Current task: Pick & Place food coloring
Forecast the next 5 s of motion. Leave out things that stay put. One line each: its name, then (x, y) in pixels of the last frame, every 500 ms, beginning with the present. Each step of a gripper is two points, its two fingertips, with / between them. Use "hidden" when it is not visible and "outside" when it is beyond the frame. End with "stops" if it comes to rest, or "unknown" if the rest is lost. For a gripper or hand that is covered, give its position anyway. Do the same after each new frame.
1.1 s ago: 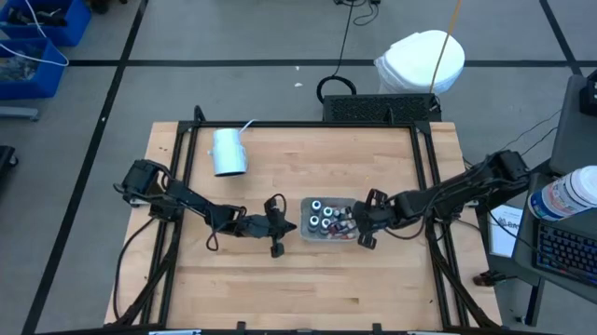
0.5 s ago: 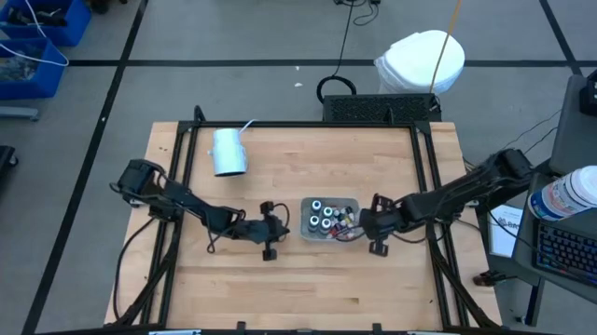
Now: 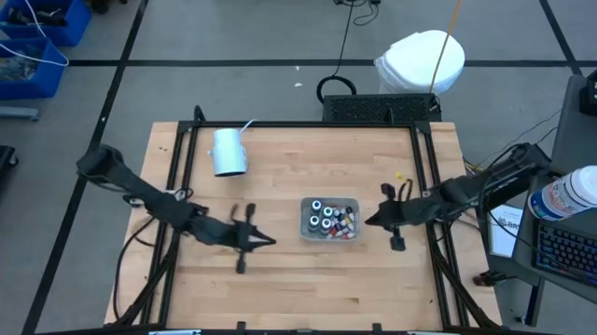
robot's left gripper: (279, 242)/(279, 242) (248, 196)/(248, 196) (222, 191)/(222, 191) (210, 192)/(210, 192) (226, 201)/(226, 201) (232, 202)/(232, 202) (233, 194)/(233, 194) stops
robot's right gripper: (365, 224)/(365, 224) (373, 205)/(373, 205) (384, 202)/(384, 202) (390, 200)/(390, 200) (381, 203)/(381, 203) stops

